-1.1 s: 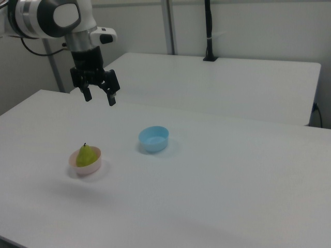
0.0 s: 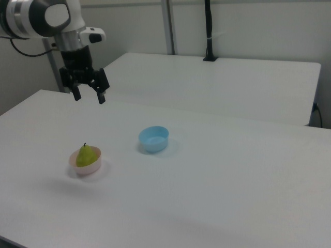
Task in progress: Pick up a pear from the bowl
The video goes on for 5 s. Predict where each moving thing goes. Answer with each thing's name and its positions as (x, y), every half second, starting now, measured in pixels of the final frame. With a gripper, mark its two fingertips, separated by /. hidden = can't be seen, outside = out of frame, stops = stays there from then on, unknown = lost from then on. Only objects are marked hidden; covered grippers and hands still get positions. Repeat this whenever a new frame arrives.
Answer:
green pear: (86, 157) (86, 157) (86, 157) (86, 157) (86, 157) (86, 157) (85, 154) (77, 131) (100, 141) (127, 156) (150, 168)
gripper: (102, 103)/(80, 100) (79, 106)/(56, 104) (85, 128)/(63, 126) (90, 148)/(69, 146) (93, 158)/(74, 156) (92, 161)/(78, 160) (91, 158)/(78, 157) (83, 133)/(69, 132) (109, 135)/(94, 133) (146, 149)/(130, 147) (157, 173)/(142, 171)

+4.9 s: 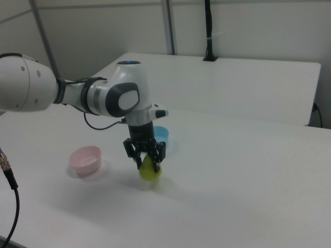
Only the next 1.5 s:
green pear: (150, 168) (151, 170) (151, 172) (152, 175)
gripper: (157, 172)/(142, 170) (161, 174)/(141, 171) (153, 145)/(130, 143) (114, 116)/(94, 114)

